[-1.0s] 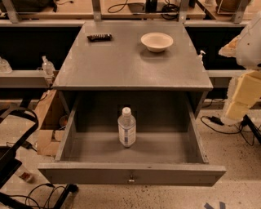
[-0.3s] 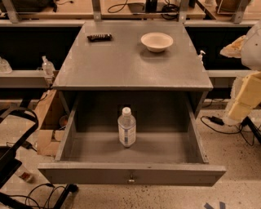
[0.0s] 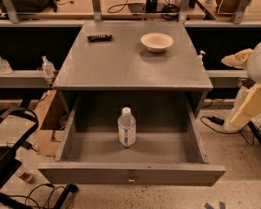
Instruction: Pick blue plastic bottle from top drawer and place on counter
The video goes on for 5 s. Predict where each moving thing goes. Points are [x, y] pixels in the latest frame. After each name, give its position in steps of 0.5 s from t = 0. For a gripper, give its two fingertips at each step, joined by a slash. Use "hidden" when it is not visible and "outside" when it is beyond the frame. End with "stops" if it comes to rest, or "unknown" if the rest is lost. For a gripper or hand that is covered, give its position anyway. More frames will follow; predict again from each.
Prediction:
clear plastic bottle with blue label: [127, 128] [127, 128] [127, 128] [127, 128] [127, 128] [127, 128] [127, 128] [127, 128] [126, 129] [125, 129] [125, 110]
white gripper with yellow fingers: [222, 61]/[227, 128] [212, 73]/[211, 136] [202, 77]/[198, 140] [189, 84]/[184, 144] [172, 92]/[166, 145] [153, 99]/[146, 145] [144, 102]/[136, 144] [135, 106]/[127, 143] [124, 113]/[117, 137] [121, 115]/[116, 133] [120, 95]/[116, 112]

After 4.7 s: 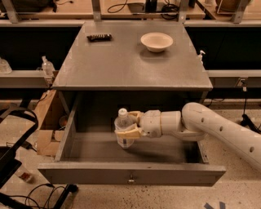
clear plastic bottle with blue label: [124, 129] [125, 100] [126, 70] [117, 42] [91, 24] [89, 21] [87, 21] [87, 26] [89, 36] [89, 44] [89, 45]
white gripper with yellow fingers: [120, 116]/[115, 132] [121, 84]/[116, 103] [121, 53]/[116, 73] [111, 23]/[105, 43] [83, 6]/[75, 23] [81, 4]/[74, 19] [80, 4]/[73, 17] [79, 9]/[73, 20] [80, 22]/[75, 31] [81, 32]/[76, 41] [81, 33]/[76, 43]

